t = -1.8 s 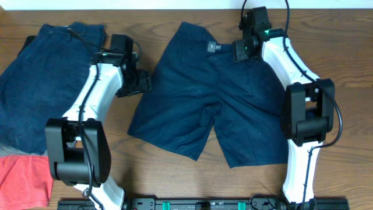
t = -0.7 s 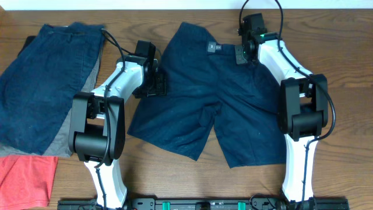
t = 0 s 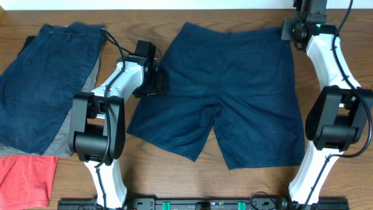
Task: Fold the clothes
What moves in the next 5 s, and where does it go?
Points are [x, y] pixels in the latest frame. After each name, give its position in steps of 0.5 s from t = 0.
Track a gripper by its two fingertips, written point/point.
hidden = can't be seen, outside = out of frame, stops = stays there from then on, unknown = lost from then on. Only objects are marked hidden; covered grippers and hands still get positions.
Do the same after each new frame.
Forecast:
navy blue shorts: [224, 96] [224, 97] [224, 97] [224, 97] [237, 90] [248, 84] [248, 84] [248, 84] [231, 85] [211, 88] [182, 96]
robot's left gripper: [147, 93]/[163, 92] [132, 95]/[152, 92] [110, 55]/[139, 56] [111, 53]/[140, 57] [136, 39]/[162, 47] [158, 43]/[181, 52] [176, 36]/[197, 45] [177, 43]/[198, 52] [185, 51]/[186, 52] [129, 70]/[129, 70] [113, 95]/[131, 93]
robot's right gripper: [290, 26]/[293, 27] [271, 42]/[298, 45] [227, 97]/[254, 98] [238, 116]/[265, 119] [262, 92]/[287, 101] [292, 79]/[317, 88] [278, 54]/[307, 59] [263, 56]/[293, 58] [260, 57]/[289, 58] [245, 63]/[273, 66] [232, 76]/[260, 78]

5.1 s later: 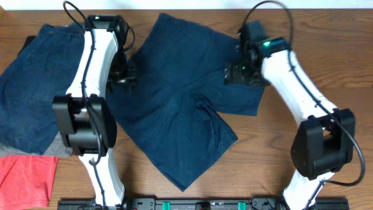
navy blue shorts: [182, 96] [182, 96] [184, 95] [199, 92] [205, 90] [208, 90] stops
robot's left gripper: [112, 91]/[130, 89] [95, 60]/[119, 55] [96, 60]/[119, 55] [99, 55]/[123, 51] [106, 54]/[130, 51] [105, 62]/[131, 61] [104, 66]/[131, 69] [108, 79]/[134, 82] [113, 81]/[138, 85] [121, 96]/[144, 100] [119, 103]/[140, 106]
robot's right gripper: [226, 82]/[253, 83] [213, 110]/[238, 108] [228, 106]/[253, 109] [249, 80]/[273, 86] [259, 73]/[284, 79] [260, 72]/[293, 76] [232, 106]/[263, 111] [222, 133]/[251, 137] [223, 145]/[250, 148] [222, 171]/[251, 175] [221, 168]/[249, 172]

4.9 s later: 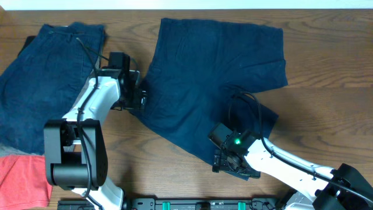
navy blue shorts: [208, 90] [209, 90] [210, 90] [207, 83] [205, 81] [205, 82] [203, 80] [200, 77] stops
robot's left gripper: [120, 103]/[142, 106] [124, 112]/[145, 115] [137, 115]/[137, 115] [131, 112]/[132, 112] [129, 113]/[130, 113] [131, 98]/[132, 98] [134, 66]/[135, 66] [121, 58]/[145, 53] [117, 70]/[143, 66] [136, 80]/[159, 79] [138, 85]/[160, 85]
robot's right gripper: [221, 168]/[249, 172] [225, 169]/[252, 174] [242, 175]/[242, 175] [259, 140]/[259, 140] [284, 123]/[284, 123] [278, 89]/[278, 89] [264, 60]/[264, 60] [245, 53]/[269, 57] [250, 59]/[258, 60] [238, 71]/[239, 71] [238, 54]/[240, 55]

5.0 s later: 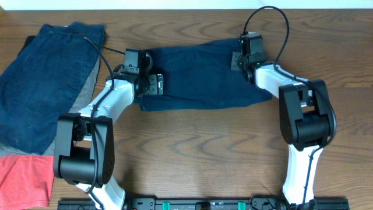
navy blue shorts: [199, 76] [199, 75] [199, 74] [199, 74] [202, 73] [188, 74] [179, 75] [190, 74] [202, 74] [208, 73] [211, 73]
robot's left gripper: [138, 85]/[160, 85] [137, 86]/[160, 85] [106, 86]/[131, 81] [122, 90]/[143, 87] [145, 89]/[148, 89] [130, 84]/[131, 84] [127, 73]/[128, 73] [164, 61]/[165, 61] [201, 64]/[202, 64] [212, 61]/[226, 66] [198, 61]/[222, 67]
robot's right gripper: [238, 54]/[240, 55] [234, 26]/[240, 27] [227, 49]/[246, 48] [228, 58]/[247, 57] [229, 58]/[245, 57] [238, 58]/[238, 58] [228, 76]/[228, 76] [224, 79]/[224, 79] [222, 78]/[222, 78] [230, 63]/[233, 64] [239, 49]/[255, 51]

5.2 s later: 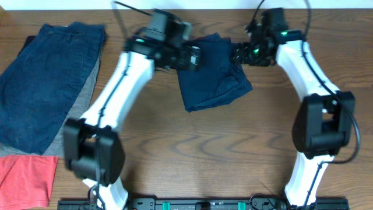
navy blue shorts: [211, 73] [211, 73] [209, 69] [242, 57] [274, 45] [307, 32] [325, 37] [318, 32] stops
robot's left gripper: [171, 56]/[196, 59] [137, 59]/[165, 61] [135, 61]/[163, 64] [136, 56]/[164, 59] [136, 50]/[164, 53] stops
robot's right gripper: [230, 60]/[248, 62] [229, 70]/[241, 69] [234, 65]/[234, 65] [307, 68]/[307, 68] [319, 59]/[319, 59] [319, 47]/[319, 47] [338, 58]/[338, 58] [325, 45]/[325, 46] [315, 34]/[328, 56] [312, 30]/[340, 47] [317, 50]/[358, 53]

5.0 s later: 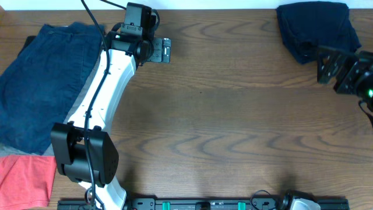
robot's left gripper: [137, 47]/[165, 50] [137, 48]/[165, 50] [137, 48]/[165, 50] [137, 48]/[165, 50] [137, 48]/[165, 50] [137, 48]/[165, 50] [132, 40]/[162, 43] [110, 19]/[146, 26] [97, 68]/[132, 72] [102, 111]/[134, 113] [101, 114]/[134, 115]
robot's right gripper: [317, 50]/[358, 53] [300, 91]/[344, 84] [277, 111]/[311, 109] [277, 115]/[309, 115] stops

